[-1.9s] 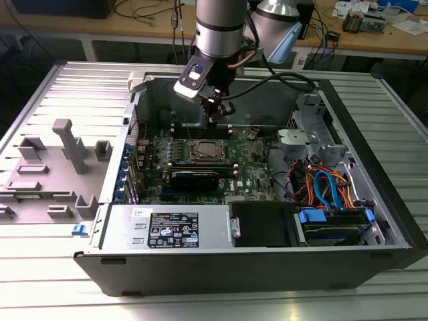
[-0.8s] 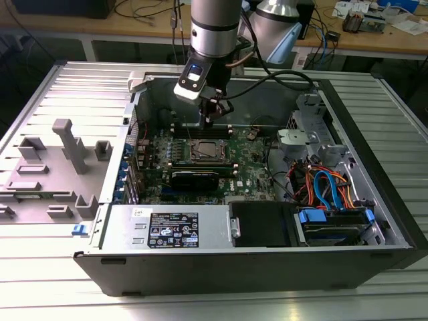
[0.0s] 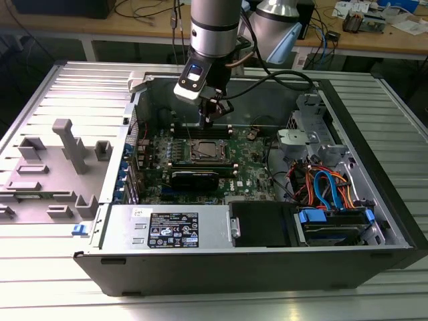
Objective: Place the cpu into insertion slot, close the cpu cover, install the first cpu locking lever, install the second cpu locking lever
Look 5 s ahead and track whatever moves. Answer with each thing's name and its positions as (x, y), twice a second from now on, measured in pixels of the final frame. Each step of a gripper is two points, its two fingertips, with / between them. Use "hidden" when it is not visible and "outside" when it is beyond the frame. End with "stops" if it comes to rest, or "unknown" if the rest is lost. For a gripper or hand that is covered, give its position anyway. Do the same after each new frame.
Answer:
gripper: (206, 127)/(206, 127) (206, 127)/(206, 127) (206, 127)/(206, 127) (206, 127)/(206, 127) (206, 127)/(206, 127) (206, 127)/(206, 127) (203, 127)/(203, 127) (199, 127)/(199, 127) stops

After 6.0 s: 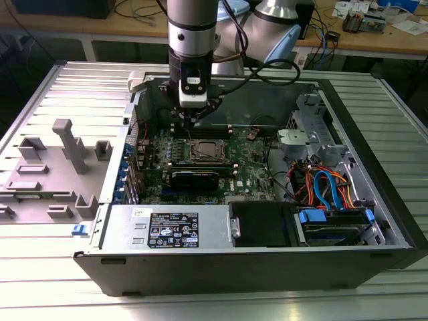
gripper: (189, 128)/(189, 128) (189, 128)/(189, 128) (189, 129)/(189, 129) (188, 130)/(188, 130) (179, 130)/(179, 130) (179, 130)/(178, 130) (179, 128)/(178, 128) (178, 126)/(178, 126) stops

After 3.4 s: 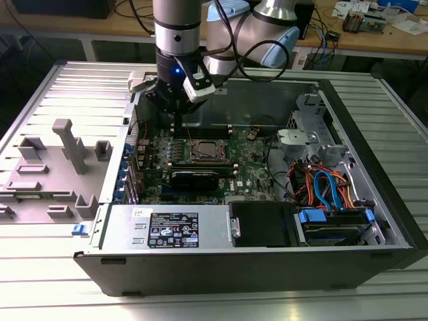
metal cpu locking lever: (188, 129) (188, 129) (188, 129) (188, 129) (188, 129) (188, 129) (189, 129) (192, 129) (201, 132) (204, 133) (204, 133)
gripper: (178, 126)/(178, 126) (179, 125)/(178, 125) (178, 126)/(178, 126) (178, 124)/(178, 124) (178, 123)/(178, 123) (180, 122)/(180, 123) (184, 123)/(184, 123) (187, 123)/(187, 123) (191, 123)/(191, 123) stops

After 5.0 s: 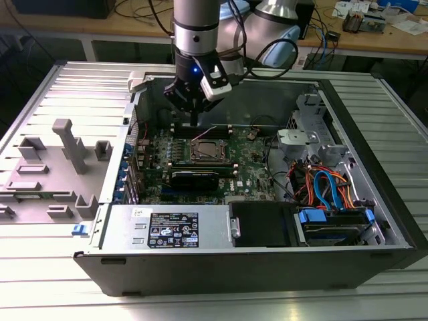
gripper: (193, 124)/(193, 124) (198, 125)/(197, 125) (198, 127)/(198, 127) (198, 129)/(198, 129) (198, 130)/(198, 130) (199, 131)/(199, 131) stops

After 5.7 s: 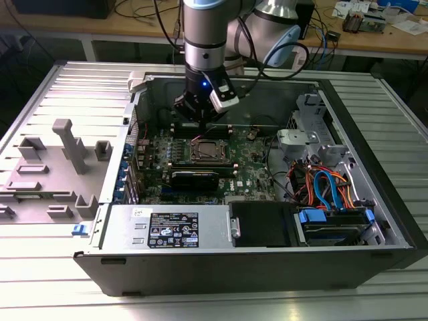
gripper: (202, 133)/(202, 133) (203, 133)/(203, 133) (203, 133)/(203, 133) (204, 133)/(204, 133) (205, 134)/(205, 134) (206, 134)/(206, 134) (207, 135)/(207, 135) (209, 136)/(208, 136) (210, 136)/(209, 136) stops

